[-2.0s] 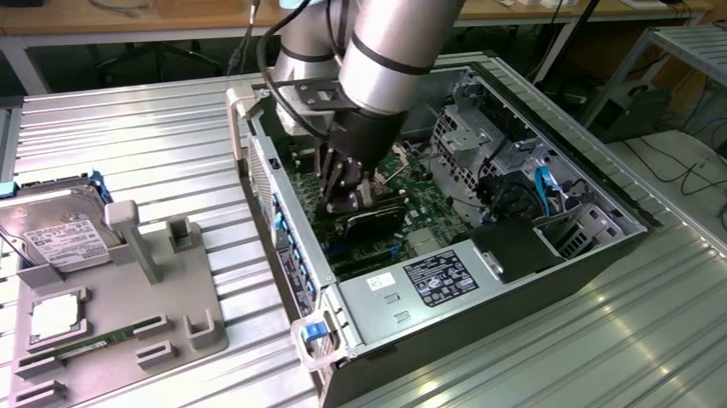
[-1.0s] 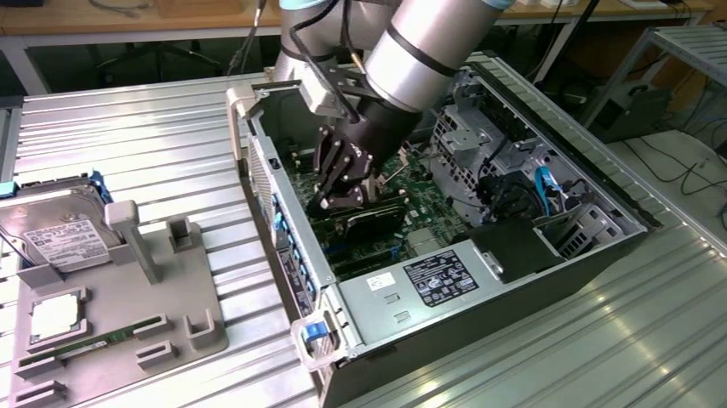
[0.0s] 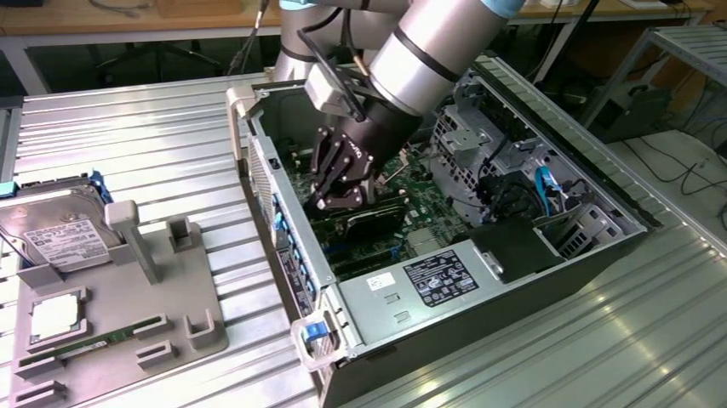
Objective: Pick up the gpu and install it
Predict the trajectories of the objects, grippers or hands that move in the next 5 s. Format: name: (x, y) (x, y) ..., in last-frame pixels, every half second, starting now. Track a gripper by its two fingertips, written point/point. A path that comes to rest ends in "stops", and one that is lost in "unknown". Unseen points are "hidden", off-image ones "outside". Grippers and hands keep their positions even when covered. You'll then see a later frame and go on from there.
gripper: (309, 214)/(309, 215) (308, 217)/(308, 217) (307, 219)/(307, 219) (308, 219)/(308, 219) (311, 213)/(311, 213) (311, 207)/(311, 207) (306, 207)/(306, 207) (305, 212)/(305, 212) (309, 212)/(309, 212) (316, 206)/(316, 207) (322, 206)/(322, 207)

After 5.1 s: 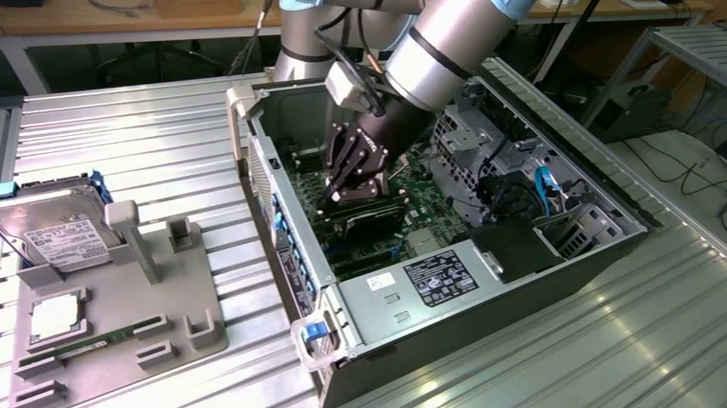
gripper: (323, 206)/(324, 207) (334, 206)/(334, 207) (340, 205)/(340, 205) (342, 200)/(342, 200) (344, 201)/(344, 201) (348, 201)/(348, 201) (343, 203)/(343, 204) stops

